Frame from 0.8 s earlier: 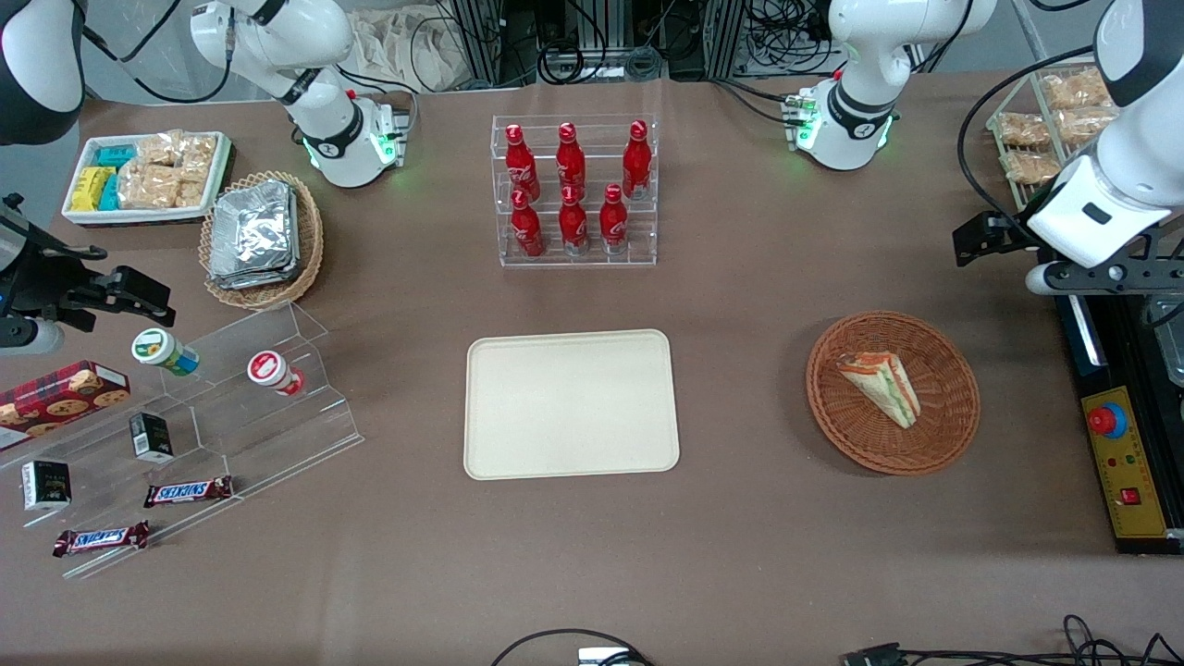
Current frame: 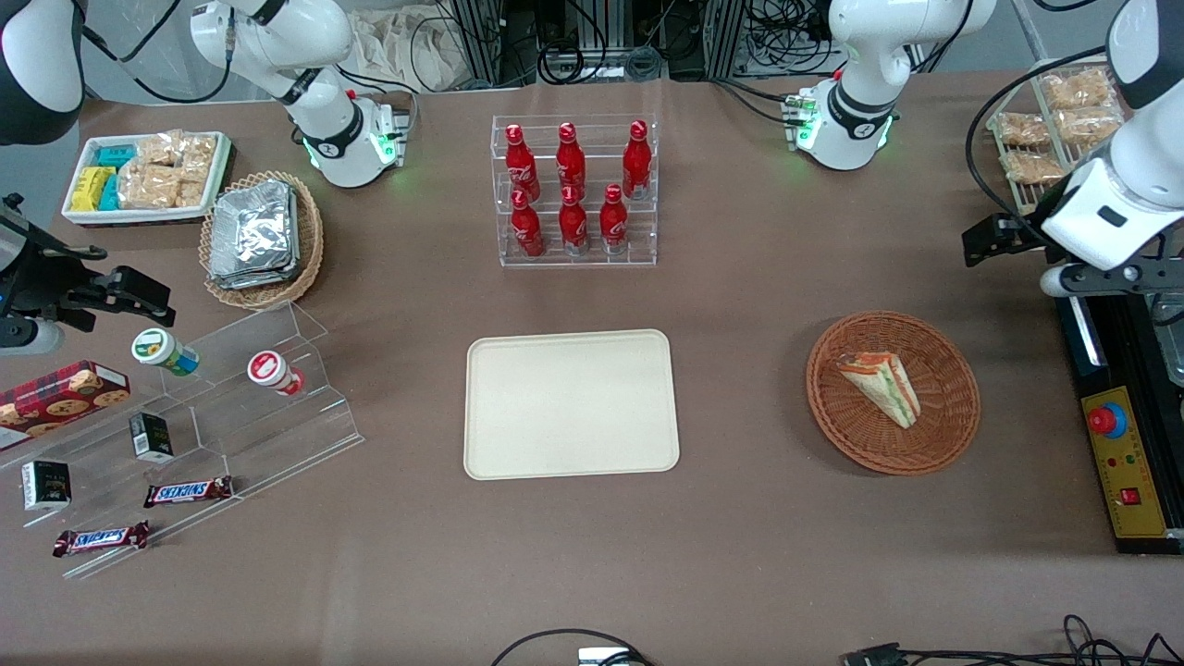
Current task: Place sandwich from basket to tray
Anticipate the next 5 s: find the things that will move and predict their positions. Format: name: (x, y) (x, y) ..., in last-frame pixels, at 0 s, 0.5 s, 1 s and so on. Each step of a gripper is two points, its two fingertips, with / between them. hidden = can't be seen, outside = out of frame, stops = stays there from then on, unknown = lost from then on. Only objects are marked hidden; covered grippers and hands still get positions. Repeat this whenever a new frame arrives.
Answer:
gripper: (971, 261)/(1044, 256) (959, 291)/(1018, 265) (938, 339)/(989, 310) (914, 378)/(959, 349) (891, 400)/(931, 371) (874, 405)/(910, 377) (876, 396)/(890, 386) (871, 378)/(881, 373) (800, 366)/(811, 365) (693, 371)/(702, 370) (650, 382)/(658, 381)

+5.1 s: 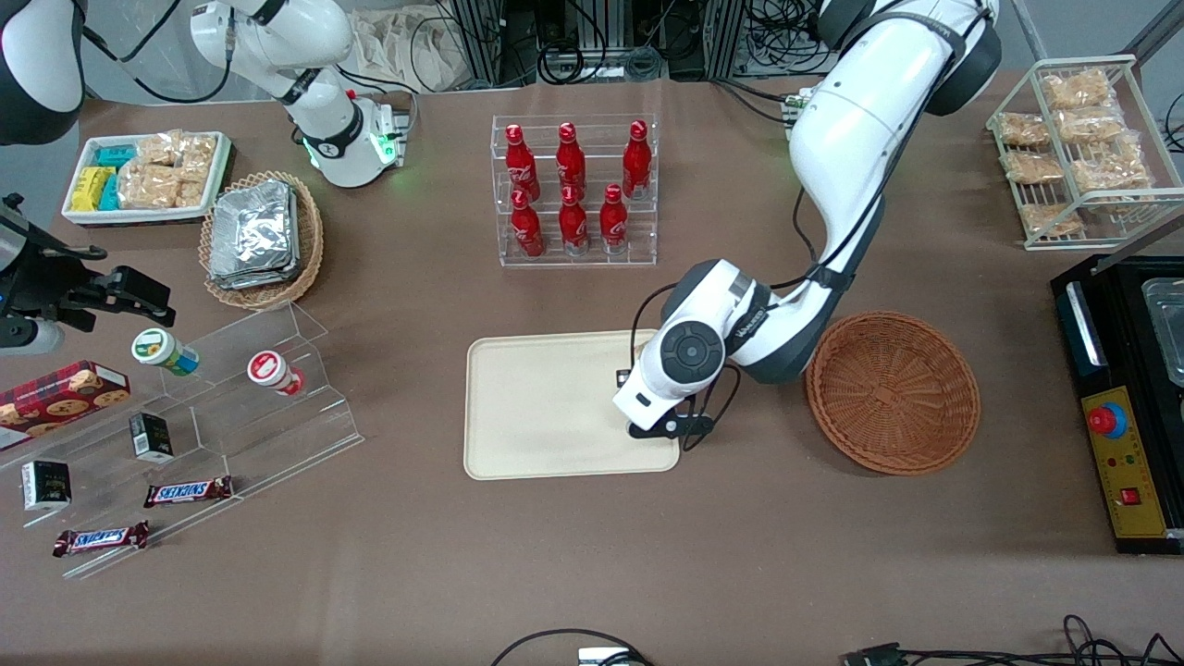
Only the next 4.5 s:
gripper: (647, 384)/(656, 383) (642, 391)/(653, 390) (630, 396)/(667, 396) (676, 386)/(733, 380) (856, 333)/(926, 324) (993, 242)/(1074, 236) (961, 245)/(1037, 241) (942, 248)/(1017, 245) (943, 259)/(1018, 257) (948, 259)/(1023, 257)

